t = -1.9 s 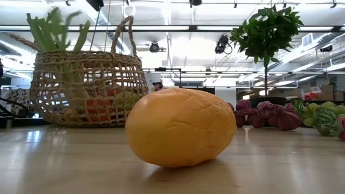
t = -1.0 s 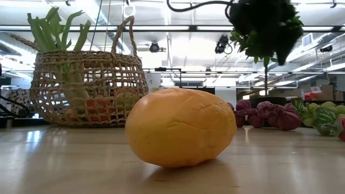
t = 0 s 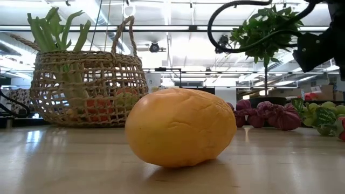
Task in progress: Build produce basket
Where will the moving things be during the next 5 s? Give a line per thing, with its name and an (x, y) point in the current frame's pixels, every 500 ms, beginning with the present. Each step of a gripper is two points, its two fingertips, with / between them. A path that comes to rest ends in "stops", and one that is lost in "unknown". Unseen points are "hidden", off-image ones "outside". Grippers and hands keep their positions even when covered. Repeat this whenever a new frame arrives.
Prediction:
red bell pepper: (344, 128) (344, 128) (267, 74) (190, 19) hidden hidden hidden hidden hidden hidden hidden
robot's right gripper: outside outside (337, 121)/(338, 125) (184, 16)/(187, 26) outside outside outside outside outside outside outside

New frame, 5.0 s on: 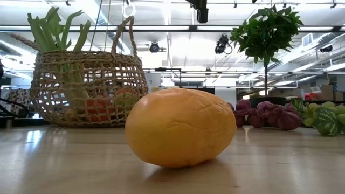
robot's left gripper: outside (96, 11)/(104, 2) outside outside outside outside outside outside outside outside outside
robot's right gripper: outside outside (210, 25)/(220, 47) outside outside outside outside outside outside outside outside

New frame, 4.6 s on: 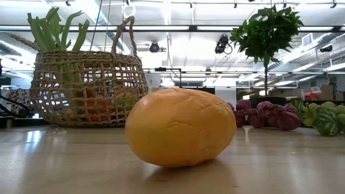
red bell pepper: (89, 97) (89, 97) (89, 97) (89, 97) (89, 97) (89, 97) (83, 103) stops
dark green avocado: hidden hidden hidden hidden hidden (86, 4) (87, 95) stops
robot's left gripper: outside outside outside outside outside (101, 1)/outside (94, 13)/(106, 7) outside outside outside outside
robot's right gripper: outside outside outside outside outside outside outside outside/(288, 29) outside outside outside

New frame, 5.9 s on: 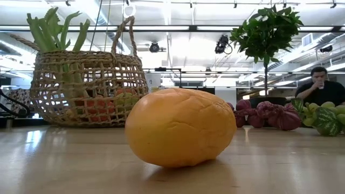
dark eggplant: hidden hidden hidden hidden hidden hidden hidden hidden hidden (111, 3) (106, 93)
robot's left gripper: outside outside outside outside outside outside outside outside outside outside (116, 16)/(125, 8)
robot's right gripper: outside outside outside outside outside outside outside outside outside outside outside/(205, 15)

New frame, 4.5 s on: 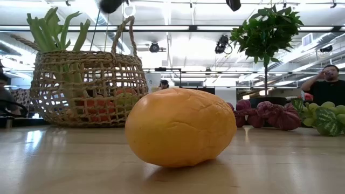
dark eggplant: (111, 3) (106, 93) stops
bunch of green grapes: (325, 117) (325, 117) (325, 117) (325, 117) (326, 117) (328, 117) (330, 118) (325, 111) (266, 70) (202, 23) (183, 7)
robot's left gripper: outside (116, 16)/(125, 8) outside outside outside outside outside outside outside outside outside
robot's right gripper: outside outside/(205, 15) (244, 53)/(258, 59) (249, 83)/(264, 87) (283, 105)/(306, 107) (308, 103)/(324, 104) (326, 124)/(341, 123) (328, 122)/(336, 123) (266, 80)/(271, 84) (185, 8)/(189, 16) outside

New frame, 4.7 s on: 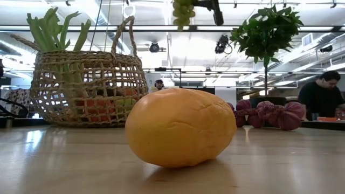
bunch of green grapes: (184, 9) (182, 6) (180, 4) (179, 2) (178, 1) (150, 2) (116, 7) (94, 85) (94, 88) stops
robot's left gripper: outside outside outside outside outside outside outside (96, 5)/outside outside outside outside
robot's right gripper: outside/(183, 6) outside outside outside outside outside outside outside outside/(189, 2) outside outside

